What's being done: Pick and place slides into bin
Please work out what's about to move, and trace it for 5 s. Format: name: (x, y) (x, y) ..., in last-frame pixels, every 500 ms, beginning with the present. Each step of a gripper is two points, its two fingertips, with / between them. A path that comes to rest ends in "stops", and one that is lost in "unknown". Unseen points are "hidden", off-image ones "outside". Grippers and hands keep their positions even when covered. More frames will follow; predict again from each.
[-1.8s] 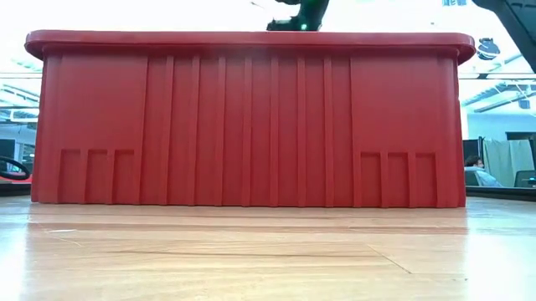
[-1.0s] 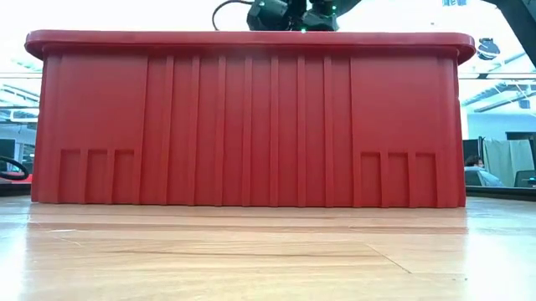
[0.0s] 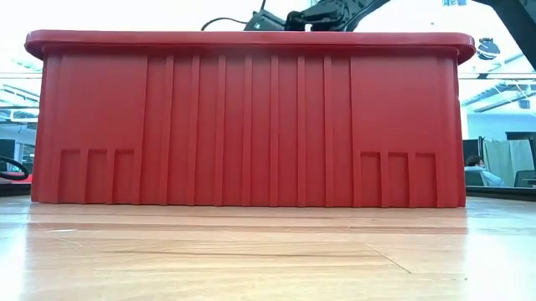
left gripper: outside outside outside outside outside outside outside outside outside (148, 0)/(153, 5) (139, 0)/(143, 12)
right gripper: (291, 159)/(296, 161) (272, 164)/(280, 166) (264, 142)/(273, 145) (255, 119)/(266, 123) (246, 97)/(259, 102) (240, 57)/(252, 63) (233, 17)/(246, 26) outside outside outside (432, 1)/(428, 9)

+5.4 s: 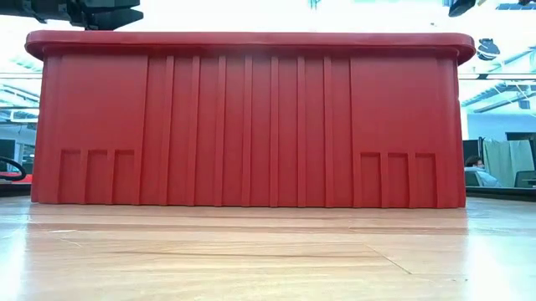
left gripper: (140, 2)/(143, 15) (145, 18)/(147, 29) (151, 23)/(152, 34) (148, 10)/(151, 24) (147, 6)/(151, 20) (145, 17)/(147, 30) (144, 28)/(146, 39) stops
right gripper: (453, 3)/(450, 16) (459, 10)/(456, 22) (460, 16)/(455, 28) (464, 8)/(454, 30) (461, 4)/(456, 33) (456, 0)/(459, 34) (436, 0)/(452, 35) (431, 19)/(440, 42) (426, 29)/(433, 43) stops

